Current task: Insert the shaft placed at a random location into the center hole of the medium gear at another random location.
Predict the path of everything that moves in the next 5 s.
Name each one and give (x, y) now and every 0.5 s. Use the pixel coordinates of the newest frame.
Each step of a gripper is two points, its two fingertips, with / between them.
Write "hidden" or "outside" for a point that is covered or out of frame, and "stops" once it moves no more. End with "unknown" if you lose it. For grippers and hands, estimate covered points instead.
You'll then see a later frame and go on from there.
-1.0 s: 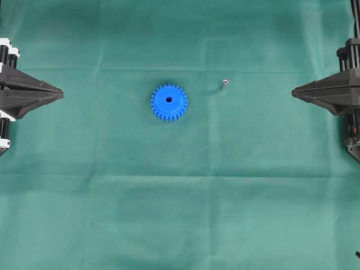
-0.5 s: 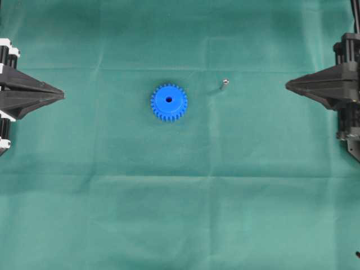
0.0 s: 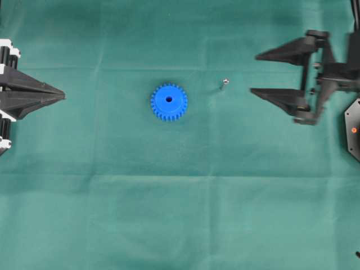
small metal shaft: (224, 85) (224, 85) (224, 85) (224, 83) (225, 80) (226, 71) (217, 75) (183, 92) (165, 95) stops
right gripper: (255, 57)/(250, 91) (229, 62)/(221, 88) (227, 67)/(220, 90) (224, 76)/(222, 82) (224, 72)/(222, 79) (226, 62)/(224, 69) (217, 67)/(215, 74) (181, 86)/(180, 93) (163, 88)/(161, 96) stops

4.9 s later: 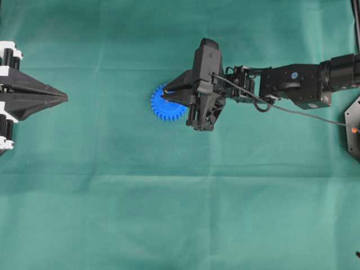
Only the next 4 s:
right gripper: (163, 89)/(161, 96) (164, 83)/(163, 91) (165, 84)/(164, 92) (166, 88)/(164, 96) (168, 92)/(166, 99) (167, 93)/(165, 100) (167, 90)/(163, 113) (168, 75)/(163, 101) (178, 68)/(172, 95)

